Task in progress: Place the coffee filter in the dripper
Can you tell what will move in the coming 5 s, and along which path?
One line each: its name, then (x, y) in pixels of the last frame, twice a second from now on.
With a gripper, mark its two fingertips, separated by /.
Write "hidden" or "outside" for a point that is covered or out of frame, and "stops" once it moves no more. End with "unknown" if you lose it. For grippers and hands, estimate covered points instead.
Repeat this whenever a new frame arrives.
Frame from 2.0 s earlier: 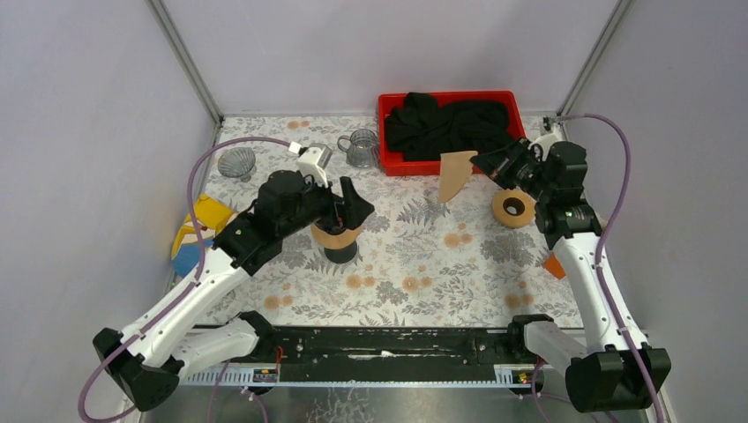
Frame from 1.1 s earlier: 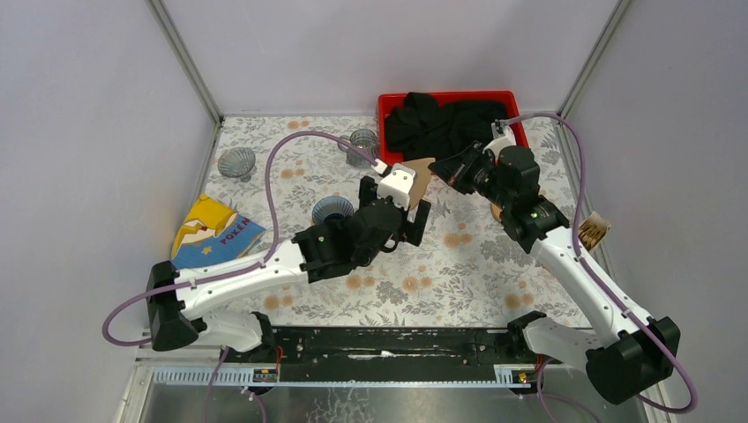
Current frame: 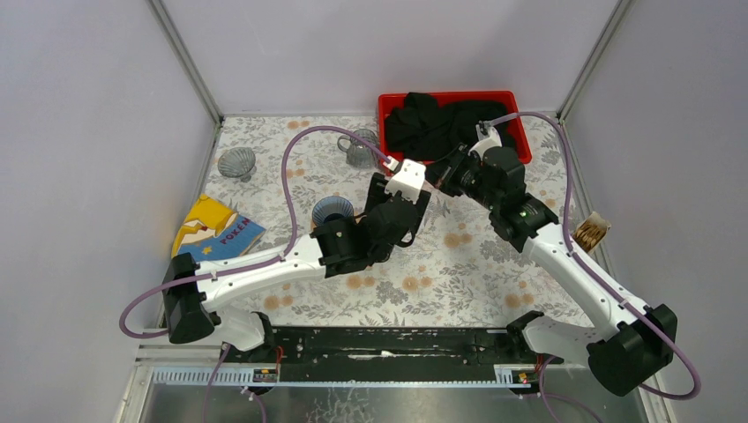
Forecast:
robot's left gripper: (388, 192)/(415, 201) (388, 193)/(412, 202) (387, 196)/(406, 203) (386, 195)/(405, 202) (387, 196)/(408, 203) (388, 196)/(407, 202) (385, 194)/(406, 200) (383, 195)/(402, 201) stops

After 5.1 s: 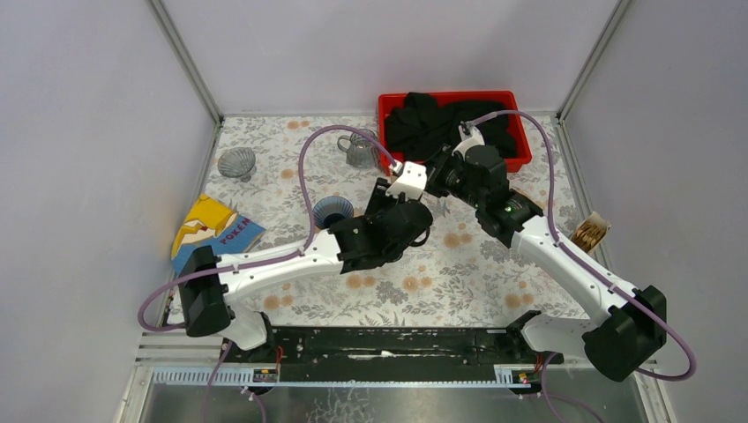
brown paper coffee filter: (403, 172) (406, 173) (397, 171) (393, 175) (389, 183) (385, 190) (384, 201) (381, 207) (372, 213) (364, 219) (364, 216)
robot's left gripper: (379, 194)/(398, 199) (378, 197)/(396, 201) (370, 193)/(390, 196) (370, 190)/(391, 193) (354, 179)/(379, 184) (343, 164)/(367, 174) (359, 174)/(375, 189) (371, 189)/(378, 202) (376, 204)/(376, 204) (369, 206)/(369, 206) (364, 200)/(364, 200)
robot's right gripper: (405, 172)/(405, 172) (402, 170)/(402, 170) (397, 167)/(397, 167) (395, 168)/(395, 168) (397, 170)/(397, 170) (395, 173)/(395, 173) (390, 184)/(390, 184) (385, 191)/(385, 191) (382, 198)/(382, 198) (393, 205)/(396, 198) (392, 213)/(395, 204)

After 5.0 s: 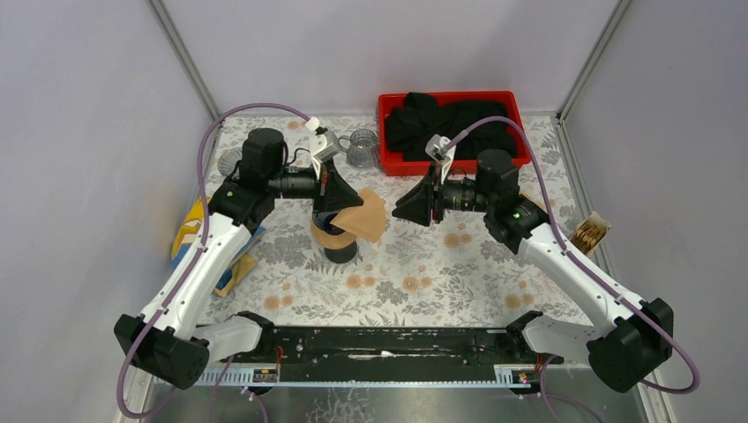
brown paper coffee filter: (363, 216) (365, 216) (365, 217) (366, 220) (368, 219) (369, 215) (389, 193) (401, 185) stops
robot's left gripper: (364, 200)/(364, 200) (366, 200)/(366, 200) (365, 199)/(365, 199) (367, 201)/(367, 201) (368, 202)/(368, 202) (367, 196)/(368, 200) (353, 170)/(363, 180) (366, 185)/(385, 191) (384, 203)/(407, 209) (390, 208)/(416, 214) (381, 198)/(408, 202)
robot's right gripper: (393, 212)/(396, 203) (389, 214)/(391, 207) (388, 220)/(389, 213) (386, 218)/(386, 211) (375, 223)/(375, 219) (375, 218)/(375, 218) (393, 196)/(393, 196) (411, 188)/(411, 188) (411, 190)/(411, 190) stops

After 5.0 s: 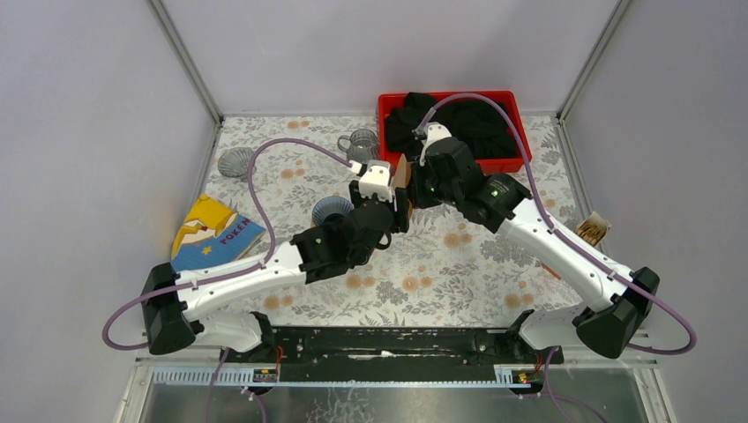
brown paper coffee filter: (402, 181) (396, 186) (378, 185) (360, 189) (346, 195) (336, 203) stops
robot's left gripper: (381, 198)/(407, 202) (375, 192)/(396, 195) (361, 191)/(371, 192) (349, 196)/(349, 196) (334, 200)/(334, 200) (326, 203)/(326, 203) (325, 211)/(325, 211) (322, 212)/(322, 212) (319, 211)/(319, 211) (310, 209)/(320, 209) (307, 205)/(325, 205)
robot's right gripper: (406, 192)/(406, 192) (397, 194)/(397, 194) (381, 189)/(381, 189) (363, 193)/(363, 193) (348, 199)/(354, 197) (335, 201)/(350, 194) (334, 203)/(354, 195) (337, 203)/(361, 193) (344, 204)/(371, 192) (342, 208)/(368, 195) (341, 210)/(366, 197)

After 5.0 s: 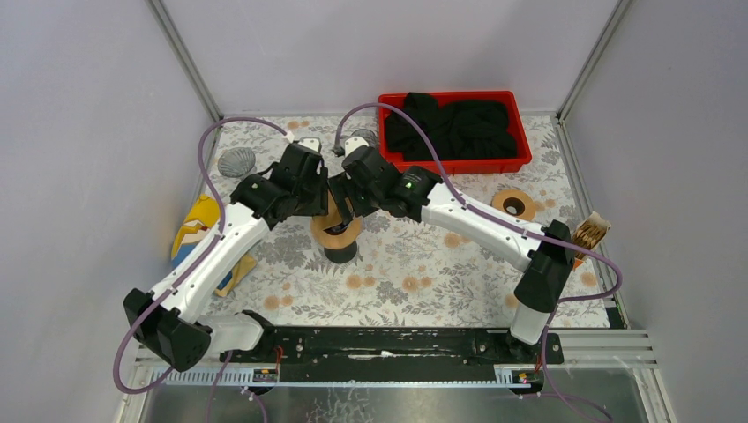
robot's left gripper: (307, 205)/(324, 205) (306, 212)/(321, 212) (309, 216)/(323, 215) (309, 217)/(323, 217) (311, 216)/(325, 217) (311, 219)/(324, 219) (312, 219)/(325, 219) (313, 219)/(327, 219) (314, 207)/(330, 207) stops
robot's right gripper: (341, 210)/(366, 197) (347, 209)/(373, 196) (346, 215)/(372, 201) (342, 217)/(367, 203) (341, 207)/(367, 193) (336, 212)/(360, 199) (338, 210)/(352, 202) (340, 209)/(351, 203) (338, 210)/(352, 202) (338, 216)/(358, 204) (339, 218)/(361, 205)

